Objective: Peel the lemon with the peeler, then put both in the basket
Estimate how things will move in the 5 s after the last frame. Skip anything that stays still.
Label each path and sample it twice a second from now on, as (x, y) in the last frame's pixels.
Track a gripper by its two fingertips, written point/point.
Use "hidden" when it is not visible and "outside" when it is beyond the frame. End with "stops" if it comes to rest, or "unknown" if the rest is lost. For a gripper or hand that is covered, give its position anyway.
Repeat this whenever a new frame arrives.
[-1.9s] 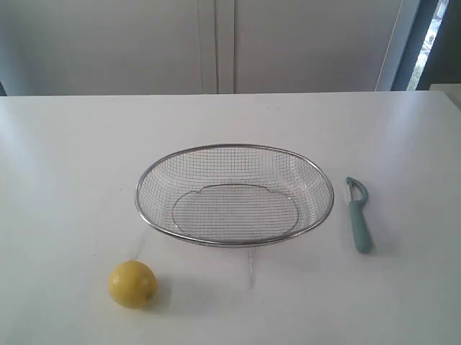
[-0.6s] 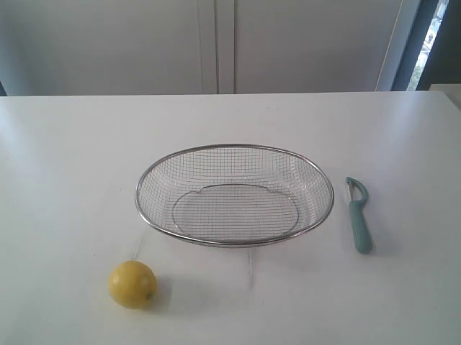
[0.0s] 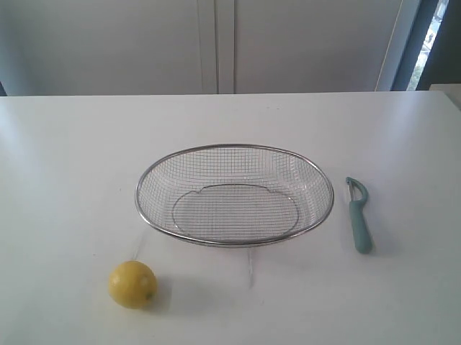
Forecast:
robot's right gripper: outside outside outside outside outside outside outside (439, 149)/(439, 149) (391, 175)/(412, 178) (348, 200)/(379, 202) (345, 216)/(375, 219)

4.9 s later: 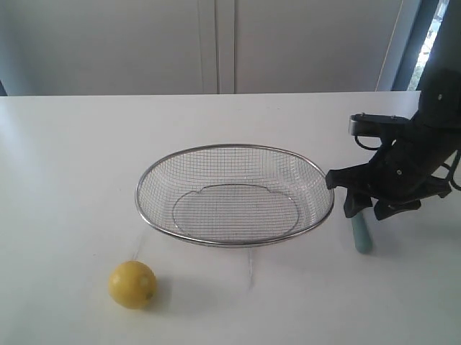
teal peeler: (359, 215) (359, 215) (359, 215) (359, 215) (359, 215) (359, 215) (359, 215) (361, 212) (377, 194) (405, 183) (437, 190)
robot's right gripper: (345, 214)/(375, 217) (343, 216)/(373, 219) (343, 219)/(372, 222) (343, 219)/(372, 222) (342, 216)/(372, 221) (345, 218)/(370, 223) (344, 227)/(369, 232) (348, 228)/(364, 231) (366, 202)/(383, 203) (392, 212)/(413, 213) (426, 214)/(449, 212)

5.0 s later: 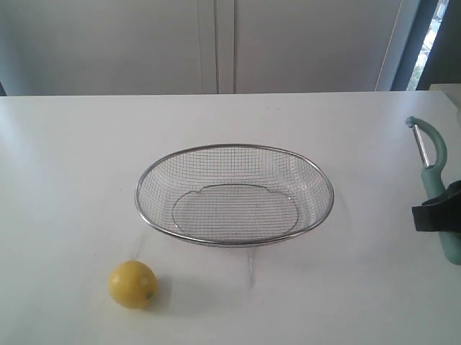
robot's left gripper: outside outside outside outside outside outside outside (83, 237)/(84, 239) (105, 231)/(104, 237) (120, 201)/(100, 283) (142, 232)/(116, 310)

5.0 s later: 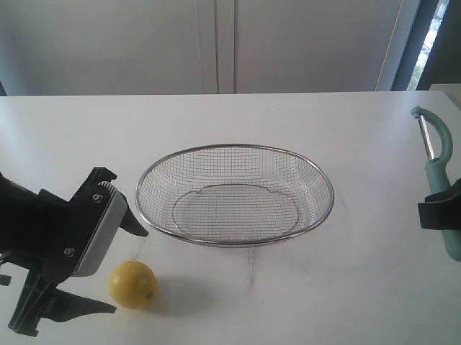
yellow lemon: (133, 285) (133, 285) (133, 285) (133, 285) (133, 285) (151, 262) (175, 233) (185, 220) (186, 217) (186, 200) (190, 192)
teal peeler: (441, 184) (441, 184) (441, 184) (441, 184) (441, 184) (441, 184) (441, 184) (448, 131) (453, 66) (375, 114) (308, 200)
robot's left gripper: (142, 232)/(116, 310) (144, 244)/(121, 316) (144, 257)/(122, 326) (144, 265)/(124, 331) (150, 260)/(134, 324) (155, 259)/(148, 308) (190, 220)/(190, 277) (198, 201)/(205, 254) (198, 200)/(205, 253) (197, 172)/(207, 223) (201, 176)/(210, 228)
robot's right gripper: (428, 208)/(452, 206) (428, 208)/(452, 206) (428, 208)/(452, 206) (428, 208)/(452, 206) (428, 208)/(452, 206) (428, 208)/(452, 206) (428, 208)/(452, 206) (422, 153)/(445, 156) (430, 90)/(451, 97) (359, 143)/(379, 140) (296, 224)/(314, 219)

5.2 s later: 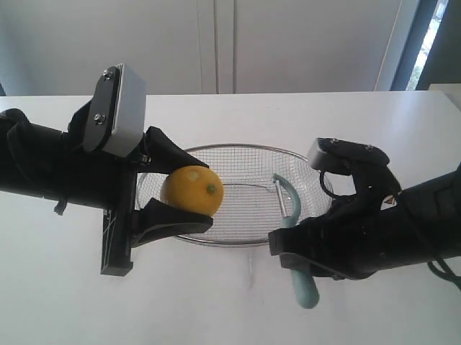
teal peeler: (295, 240) (268, 251) (241, 261) (225, 265) (224, 258) (223, 252) (228, 225) (250, 184) (301, 209) (297, 269) (226, 270)
robot's left gripper: (205, 172)/(212, 226) (205, 173)/(212, 226) (205, 173)/(212, 226) (206, 173)/(214, 226) (205, 171)/(218, 217) stops
robot's right gripper: (280, 259)/(299, 259) (233, 272)/(252, 276) (214, 275)/(234, 282) (200, 276)/(219, 285) (201, 270)/(220, 278) (203, 264)/(222, 272) (209, 236)/(228, 245) (228, 203)/(247, 209) (281, 232)/(300, 234) (279, 285)/(298, 289) (209, 286)/(226, 289)

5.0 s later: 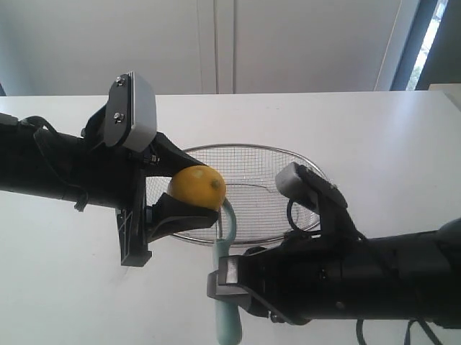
yellow lemon: (197, 189) (198, 190) (194, 187) (194, 186) (194, 186) (194, 186) (194, 186) (194, 186) (194, 186) (196, 188) (201, 200)
teal peeler: (226, 270) (222, 261) (234, 224) (267, 193) (309, 213) (322, 265) (298, 290) (268, 295) (251, 288) (237, 279) (229, 284)
robot's left gripper: (206, 174)/(218, 220) (207, 175)/(219, 220) (203, 172)/(217, 217) (202, 171)/(216, 216) (202, 171)/(216, 216) (202, 171)/(216, 216) (202, 171)/(216, 216) (202, 171)/(216, 216) (202, 171)/(216, 216) (205, 174)/(218, 219) (213, 191)/(223, 236)
robot's right gripper: (209, 286)/(226, 289) (203, 277)/(221, 280) (214, 243)/(231, 247) (237, 205)/(254, 205) (297, 258)/(314, 251) (320, 276)/(339, 277) (278, 306)/(296, 309) (247, 304)/(264, 314) (230, 292)/(245, 303) (219, 286)/(234, 296) (216, 290)/(231, 301)

